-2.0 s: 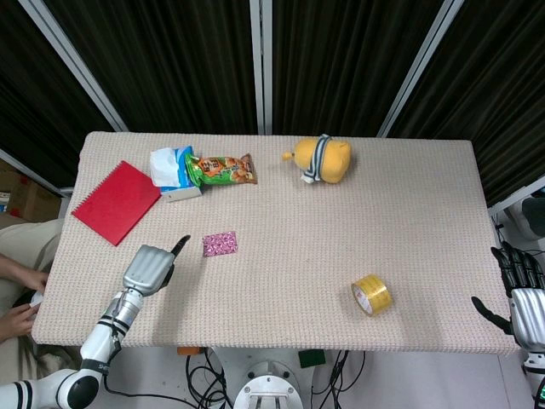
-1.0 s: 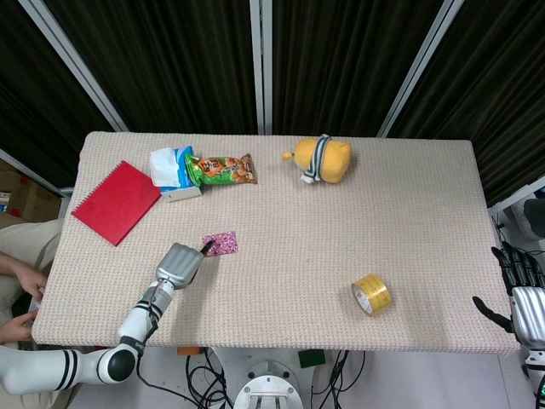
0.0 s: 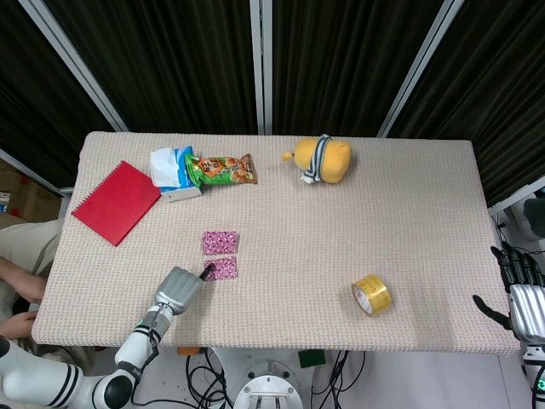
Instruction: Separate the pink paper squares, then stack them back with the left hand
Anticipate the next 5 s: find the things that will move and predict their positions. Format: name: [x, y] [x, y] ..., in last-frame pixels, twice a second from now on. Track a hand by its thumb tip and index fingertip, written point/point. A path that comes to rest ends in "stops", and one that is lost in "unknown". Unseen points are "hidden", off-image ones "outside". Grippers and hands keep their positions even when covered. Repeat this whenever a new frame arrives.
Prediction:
pink patterned paper square: [220, 268] [226, 281] stops
pink patterned paper square: [220, 243] [222, 239] [222, 239] [222, 239] [206, 241] [183, 243] [176, 245] stops
left robot hand: [197, 289]/[213, 265] [200, 288]/[217, 263] [206, 268]/[222, 243] [208, 263]/[222, 239] [196, 266]/[207, 240] [173, 268]/[182, 242] [169, 263]/[181, 236] [205, 261]/[219, 223] [213, 255]/[231, 219] [212, 252]/[228, 223] [214, 253]/[228, 226]
right robot hand: [473, 296]/[491, 247] [472, 296]/[490, 248] [471, 297]/[488, 247] [473, 296]/[491, 247] [473, 295]/[490, 246] [471, 295]/[488, 246] [471, 296]/[489, 246] [474, 295]/[492, 246] [480, 294]/[500, 245] stops

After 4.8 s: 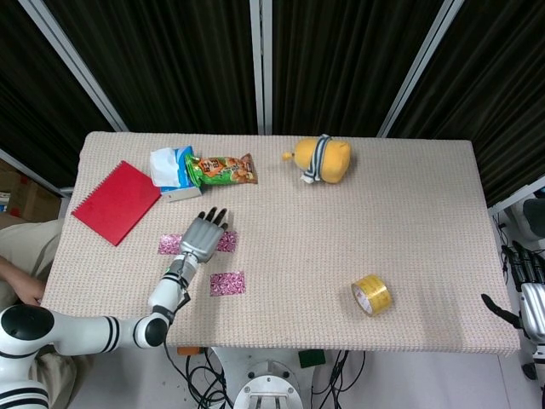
pink patterned paper square: [220, 241] [225, 244] [216, 261] [212, 282] [220, 283] [227, 284] stops
left robot hand: [212, 252]/[227, 226] [217, 254]/[230, 228] [209, 273]/[220, 245] [204, 294]/[215, 264] [214, 295]/[224, 265] [222, 297]/[231, 266] [225, 298]/[231, 267] [229, 297]/[232, 266] [227, 296]/[230, 266] [227, 297]/[230, 267] [190, 277]/[196, 246]

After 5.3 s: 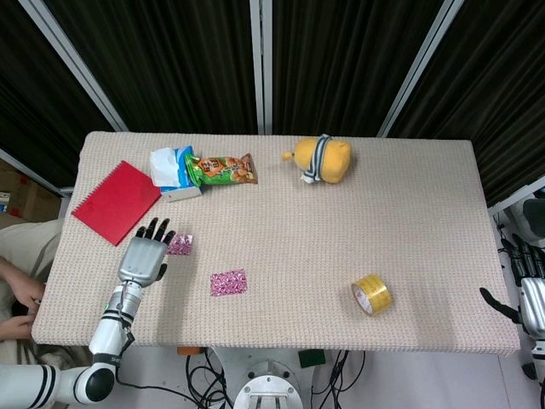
pink patterned paper square: [175, 245] [175, 245] [175, 245] [176, 245] [177, 247] [181, 252] [187, 261] [213, 283] [219, 278] [225, 280] [229, 281]
left robot hand: [165, 264]/[174, 232] [164, 259]/[177, 227] [169, 260]/[179, 227] [171, 259]/[180, 230] [173, 258]/[181, 230] [178, 263]/[184, 236] [184, 273]/[190, 245] [210, 294]/[214, 267] [221, 290]/[214, 264] [227, 293]/[222, 266] [230, 296]/[230, 266]
right robot hand: [480, 288]/[502, 239] [482, 289]/[503, 239] [483, 290]/[503, 240] [482, 290]/[503, 241] [480, 291]/[501, 241] [480, 290]/[500, 241] [479, 290]/[499, 241] [475, 291]/[492, 242] [469, 291]/[485, 241] [473, 291]/[489, 242] [476, 291]/[494, 243]

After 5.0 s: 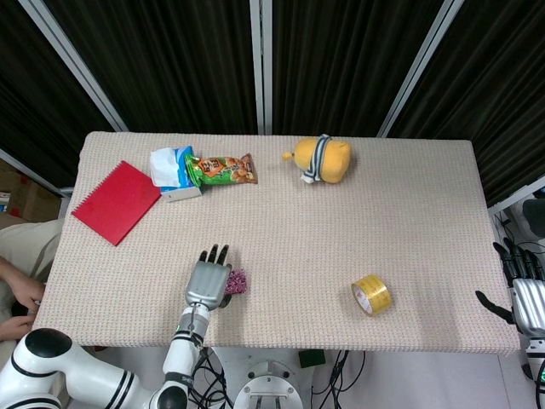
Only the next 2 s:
left robot hand: [230, 296]/[230, 266] [229, 294]/[231, 264] [227, 295]/[230, 264] [224, 293]/[229, 256] [215, 276]/[221, 233]
right robot hand: [476, 291]/[494, 243] [477, 291]/[495, 243] [478, 291]/[496, 242] [479, 291]/[497, 242] [485, 291]/[505, 243]

